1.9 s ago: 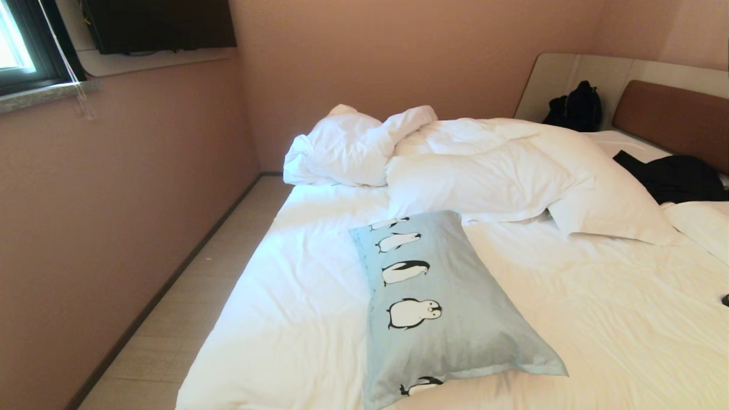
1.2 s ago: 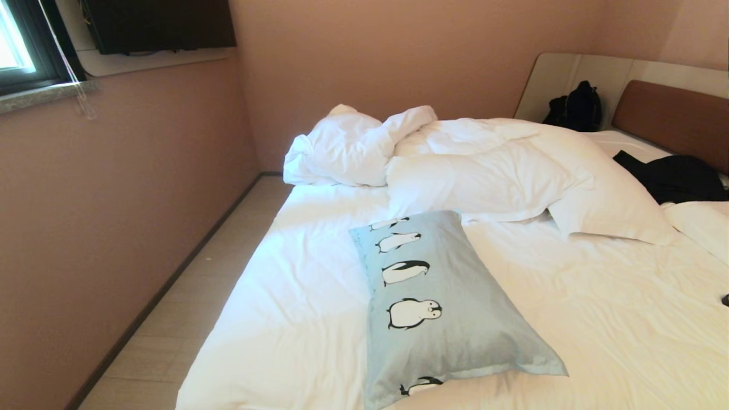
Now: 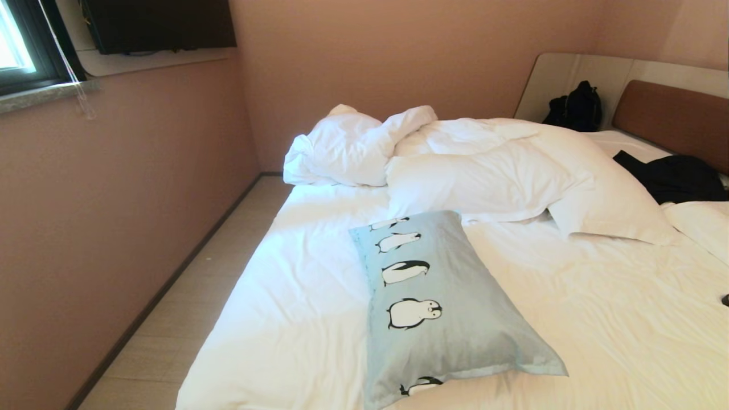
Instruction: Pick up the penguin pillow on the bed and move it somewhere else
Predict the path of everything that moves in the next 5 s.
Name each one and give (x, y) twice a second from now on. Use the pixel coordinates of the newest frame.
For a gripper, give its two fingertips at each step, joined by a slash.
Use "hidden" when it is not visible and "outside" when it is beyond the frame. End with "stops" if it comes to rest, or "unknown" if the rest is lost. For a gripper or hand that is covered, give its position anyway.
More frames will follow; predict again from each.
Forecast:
robot's right gripper: outside outside outside (679, 219)/(679, 219) (586, 202)/(586, 202) (536, 206)/(536, 206) (510, 215)/(510, 215) (495, 229)/(495, 229) (480, 242)/(495, 244) (477, 245)/(500, 252) (470, 253)/(492, 261)

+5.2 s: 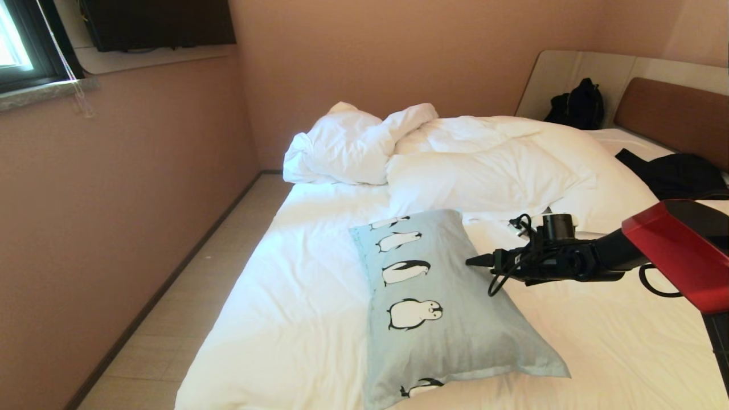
blue penguin pillow: (442, 307) (441, 307) (438, 307) (437, 307) (437, 305) (449, 290) (477, 264) (517, 222) (565, 193) (594, 185) (588, 189)
robot's right gripper: (466, 256)/(489, 265) (450, 265)/(475, 272) (434, 273)/(460, 278) (432, 278)/(459, 282) (445, 271)/(451, 272) (452, 237)/(453, 237) (473, 198)/(473, 198) (516, 152)/(516, 152) (578, 117)/(578, 117) (610, 106)/(610, 107) (610, 106)/(611, 106)

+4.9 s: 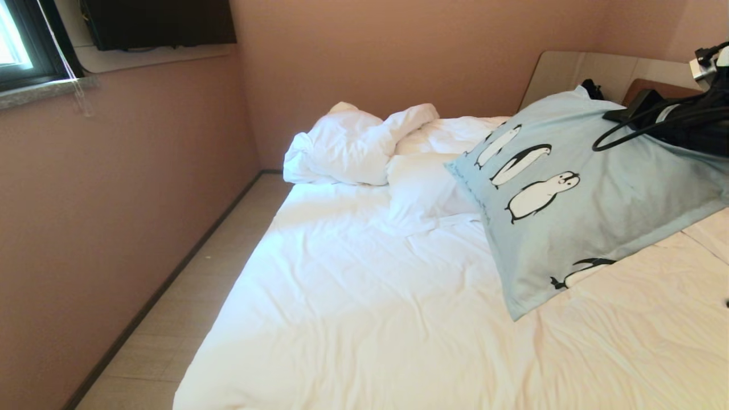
blue penguin pillow: (585, 189) (596, 189) (594, 190) (593, 190) (593, 190) (593, 190) (593, 189) (594, 191) (595, 193) (601, 203) (611, 206)
robot's right gripper: (610, 107)/(610, 107) (610, 106)/(611, 106) (611, 105)/(612, 105) (611, 105)/(612, 105) (614, 105)/(614, 105) (614, 104)/(615, 104) (614, 104)/(614, 105) (613, 106)/(613, 106) (612, 108)/(613, 108) (623, 115)/(623, 115) (640, 136)/(640, 137)

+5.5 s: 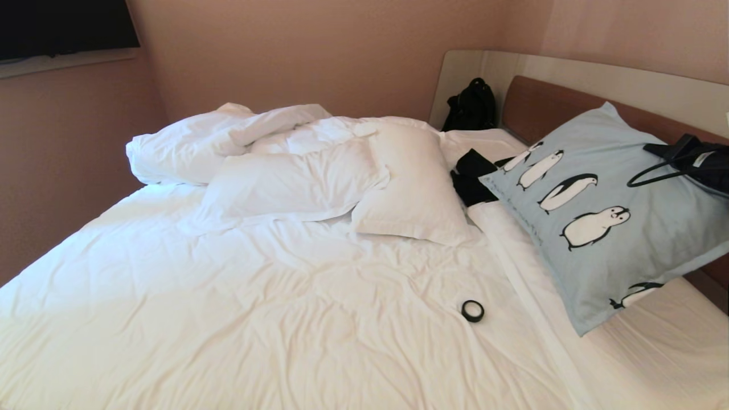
blue penguin pillow: (620, 207) (633, 223) (641, 239) (639, 242) (640, 245) (642, 250) (638, 258) (637, 265) stops
robot's right gripper: (652, 139)/(652, 139) (666, 153)/(666, 153) (671, 169)/(671, 169) (667, 175)/(667, 175) (670, 175)/(671, 176) (675, 184)/(675, 184) (667, 189)/(671, 195) (682, 168)/(691, 184) (703, 144)/(717, 161) (656, 125)/(656, 126) (643, 105)/(643, 105)

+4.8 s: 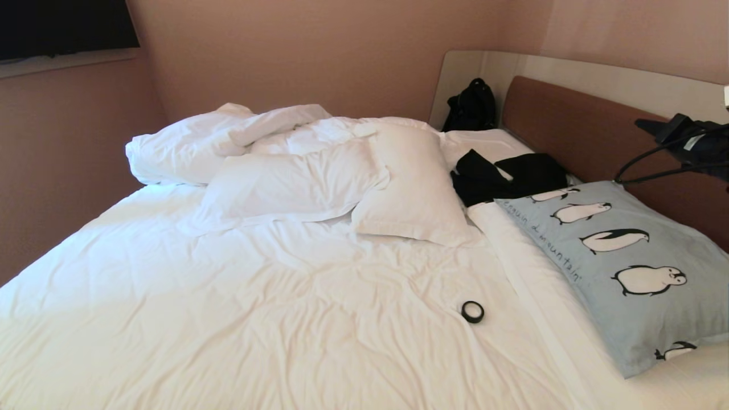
robot's right gripper: (641, 116)/(641, 116) (636, 90)/(636, 90) (619, 110)/(619, 110) (587, 141)/(587, 141) (602, 194)/(602, 194) (653, 267)/(653, 267) outside outside outside stops

